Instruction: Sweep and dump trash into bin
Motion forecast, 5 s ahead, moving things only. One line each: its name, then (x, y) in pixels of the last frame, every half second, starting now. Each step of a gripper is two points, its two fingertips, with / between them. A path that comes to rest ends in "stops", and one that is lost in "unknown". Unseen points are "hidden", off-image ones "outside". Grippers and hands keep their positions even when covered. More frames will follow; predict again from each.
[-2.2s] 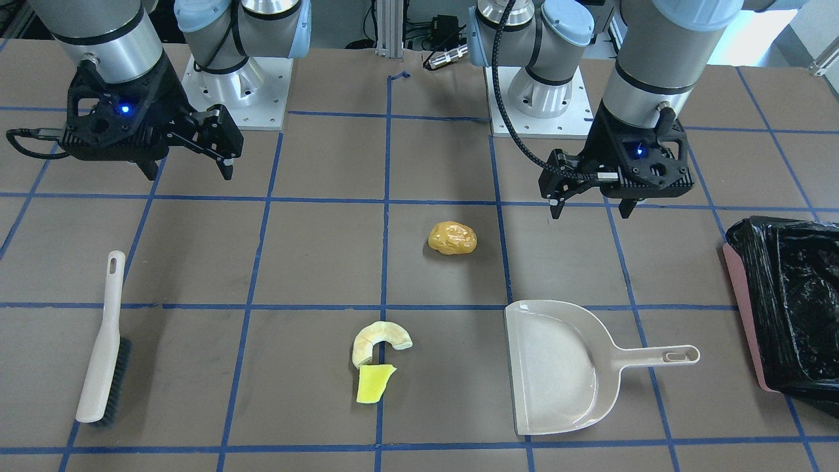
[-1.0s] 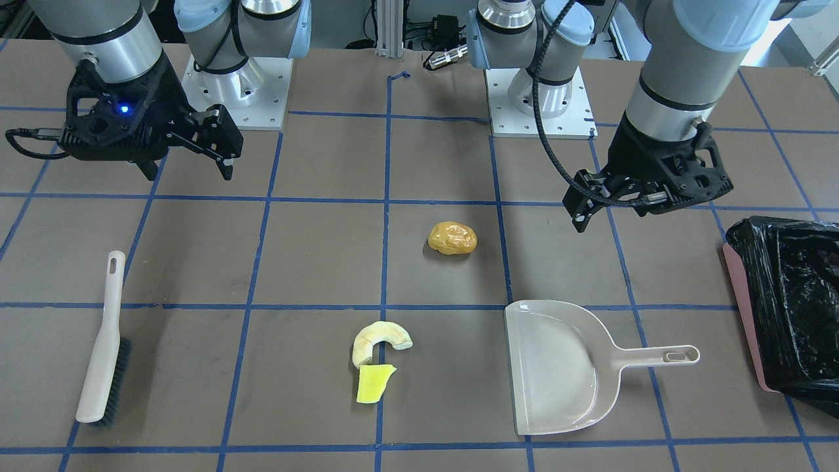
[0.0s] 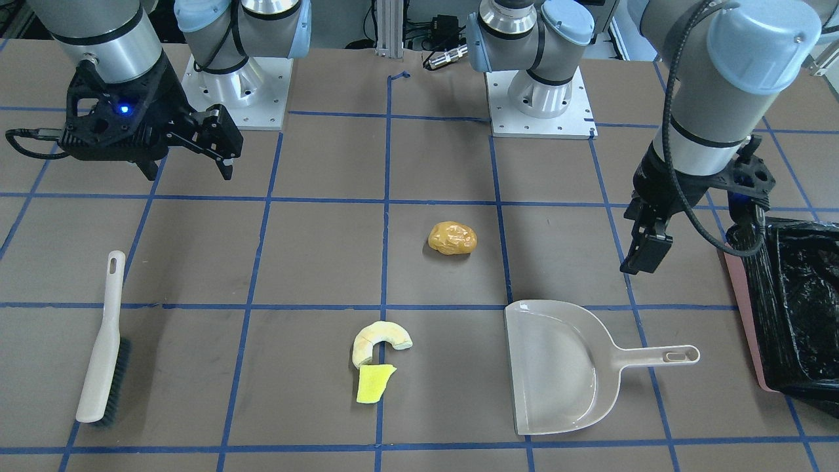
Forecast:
robot's left gripper: (630, 221)/(625, 270) (648, 250)/(657, 305) (687, 273)/(700, 331) (684, 309)/(696, 365) (683, 326)/(695, 381) (672, 334)/(682, 386) (660, 336)/(669, 385) (660, 333)/(667, 379) (660, 333)/(666, 371) (654, 345)/(657, 364) (655, 353)/(660, 372)
robot's right gripper: (228, 176)/(160, 176) (228, 182)/(161, 182) (211, 191)/(144, 194) (193, 202)/(128, 205) (159, 238)/(95, 242) (140, 284)/(77, 287) (132, 282)/(73, 282) (147, 275)/(92, 274) (143, 289)/(88, 288) (140, 295)/(91, 293) (135, 293)/(104, 292)

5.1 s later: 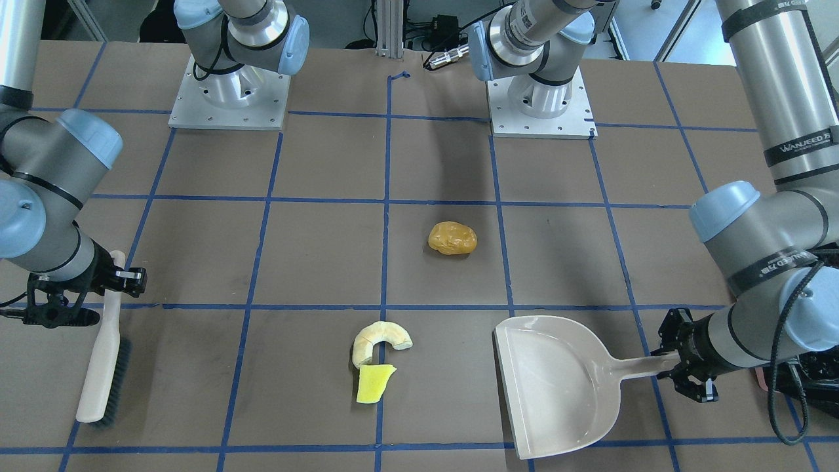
white hand brush: (105, 349) (105, 349) (105, 349) (103, 349) (99, 350) (97, 351) (166, 355) (225, 345) (283, 334) (336, 324) (359, 319)
beige dustpan: (570, 382) (547, 370) (523, 358) (508, 354) (503, 356) (497, 358) (488, 358) (482, 360) (477, 362) (471, 363) (467, 365)
robot's left gripper: (654, 356)/(660, 375) (625, 355)/(631, 374) (602, 337)/(607, 356) (594, 333)/(596, 353) (584, 342)/(587, 362) (580, 343)/(582, 362) (572, 341)/(574, 361) (573, 346)/(576, 366) (564, 345)/(567, 365) (553, 343)/(555, 362) (549, 343)/(552, 363)
robot's right gripper: (136, 292)/(106, 290) (137, 290)/(106, 288) (135, 291)/(107, 289) (128, 293)/(110, 292) (128, 292)/(112, 291) (123, 292)/(107, 291) (186, 295)/(170, 294) (261, 292)/(246, 291) (313, 273)/(299, 273) (351, 264)/(338, 263) (375, 262)/(362, 261)

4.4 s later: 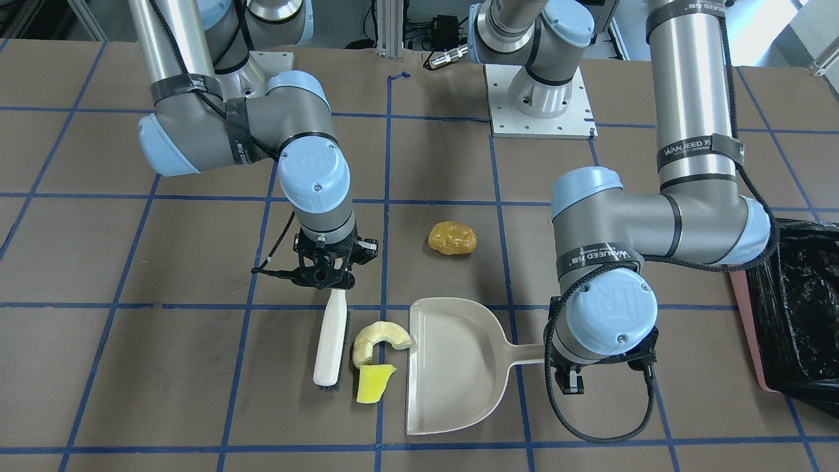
white hand brush: (333, 325) (355, 319) (376, 319) (397, 319) (396, 319) (382, 311) (363, 285) (356, 260) (369, 237) (382, 214) (386, 202)
beige dustpan: (472, 363) (468, 364) (452, 369) (434, 375) (420, 376) (416, 377) (434, 378) (461, 372) (505, 355) (548, 337) (559, 296)
pale curved food piece: (379, 340) (392, 336) (408, 340) (425, 345) (420, 349) (413, 352) (426, 355) (449, 351) (491, 334) (533, 317) (547, 278)
yellow sponge piece: (374, 383) (380, 384) (398, 386) (417, 389) (417, 391) (416, 393) (435, 396) (462, 391) (505, 373) (548, 355) (558, 313)
robot's left gripper: (554, 343)/(556, 363) (550, 343)/(553, 362) (539, 346)/(542, 366) (522, 357)/(525, 377) (504, 361)/(505, 381) (495, 361)/(496, 381) (505, 363)/(506, 383) (547, 356)/(551, 377) (585, 351)/(589, 372) (636, 327)/(639, 347) (643, 286)/(645, 304)
robot's right gripper: (346, 265)/(333, 264) (371, 262)/(358, 261) (394, 266)/(381, 265) (415, 262)/(402, 261) (416, 263)/(403, 261) (395, 255)/(381, 253) (372, 234)/(358, 232) (370, 201)/(356, 199) (381, 180)/(367, 178) (398, 164)/(385, 162) (401, 152)/(388, 150)

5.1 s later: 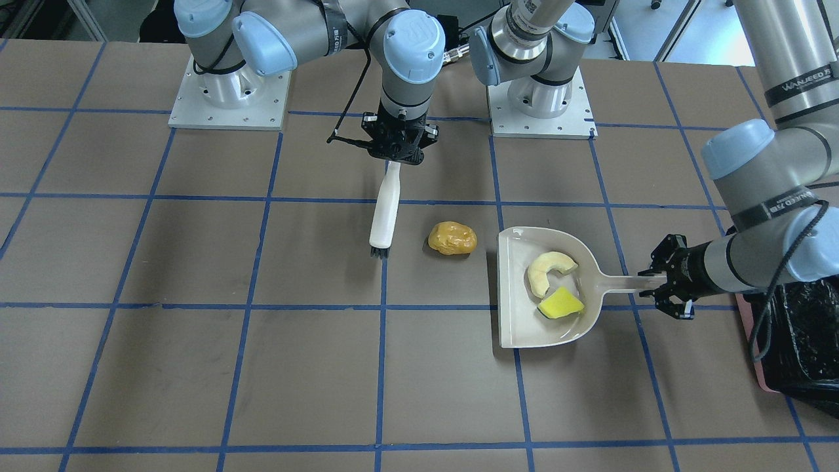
white hand brush: (387, 199) (395, 197) (405, 198) (415, 199) (437, 201) (464, 203) (471, 205) (458, 207) (434, 209) (410, 211) (327, 238)
beige dustpan: (561, 286) (553, 259) (545, 251) (538, 255) (525, 256) (508, 257) (494, 259) (496, 261) (507, 264) (518, 267) (571, 270)
brown potato: (452, 239) (452, 239) (452, 239) (452, 239) (467, 240) (488, 243) (496, 250) (508, 255) (522, 259) (536, 263) (590, 265)
pale curved food piece: (549, 269) (541, 243) (534, 235) (529, 239) (517, 242) (503, 245) (486, 255) (486, 259) (497, 260) (507, 261) (558, 263)
yellow sponge piece: (560, 303) (553, 274) (548, 265) (543, 268) (531, 271) (515, 274) (497, 280) (498, 285) (509, 289) (520, 293) (574, 297)
robot's left gripper: (640, 276)/(641, 293) (627, 237)/(629, 253) (624, 232)/(628, 248) (615, 232)/(619, 247) (600, 231)/(604, 247) (580, 234)/(583, 249) (563, 241)/(565, 256) (561, 244)/(562, 259) (563, 252)/(565, 268) (597, 253)/(599, 271) (650, 258)/(654, 275)
robot's right gripper: (402, 150)/(390, 147) (411, 146)/(399, 144) (423, 149)/(411, 147) (431, 152)/(420, 150) (445, 156)/(434, 153) (480, 160)/(469, 158) (493, 161)/(482, 158) (477, 158)/(465, 156) (459, 152)/(446, 150) (423, 154)/(409, 153) (364, 175)/(349, 174)

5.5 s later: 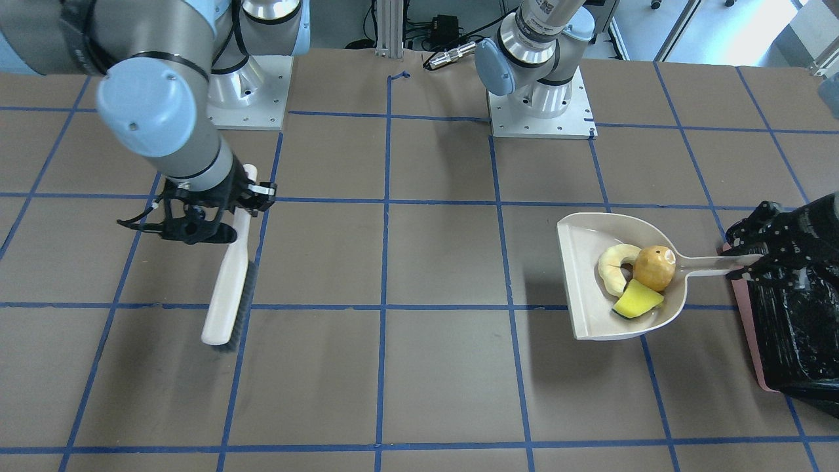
white hand brush: (229, 271) (178, 304) (136, 334) (120, 347) (113, 348) (106, 349) (105, 351) (104, 352) stops
beige dustpan: (633, 274) (703, 268) (764, 266) (796, 268) (818, 269) (838, 270) hidden hidden hidden hidden hidden
brown potato: (654, 267) (724, 260) (785, 255) hidden hidden hidden hidden hidden hidden hidden hidden
pale curved food piece: (619, 265) (686, 258) (745, 254) (780, 256) (809, 258) (838, 260) hidden hidden hidden hidden hidden
yellow sponge piece: (637, 300) (708, 293) (770, 290) hidden hidden hidden hidden hidden hidden hidden hidden
robot's left gripper: (722, 259)/(727, 277) (800, 245)/(807, 263) outside outside outside outside outside outside outside outside outside
robot's right gripper: (257, 210)/(242, 209) (180, 230)/(164, 228) (169, 268)/(153, 267) (126, 292)/(109, 292) (121, 293)/(105, 293) (128, 290)/(112, 290) (125, 294)/(110, 294) stops

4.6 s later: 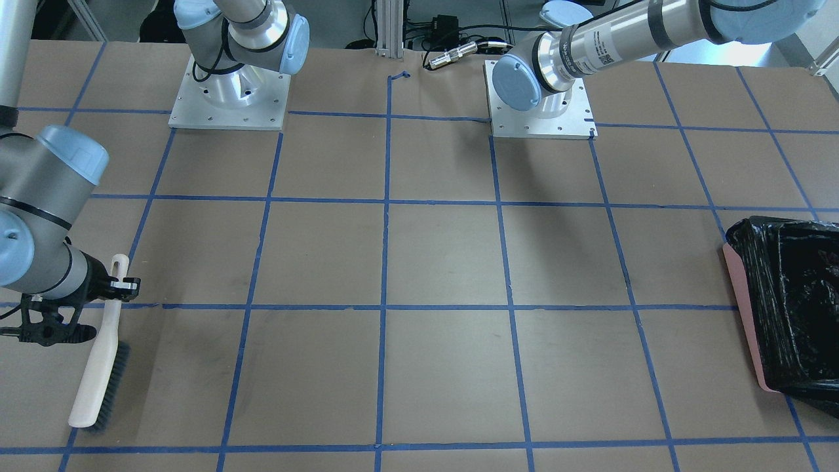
beige dustpan: hidden hidden hidden hidden hidden hidden hidden (792, 303) (726, 328) (645, 359) (616, 384)
robot's left gripper: outside outside outside outside outside outside outside outside (823, 349)/(821, 369) (746, 375)/(744, 395) (712, 385)/(716, 405)
robot's right gripper: (127, 296)/(111, 295) (125, 301)/(108, 300) (128, 302)/(105, 301) (132, 303)/(96, 302) (119, 308)/(64, 305) (107, 280)/(42, 275) (135, 241)/(68, 240) (188, 200)/(122, 200) (206, 185)/(140, 186) (213, 181)/(148, 182) (216, 179)/(151, 181)

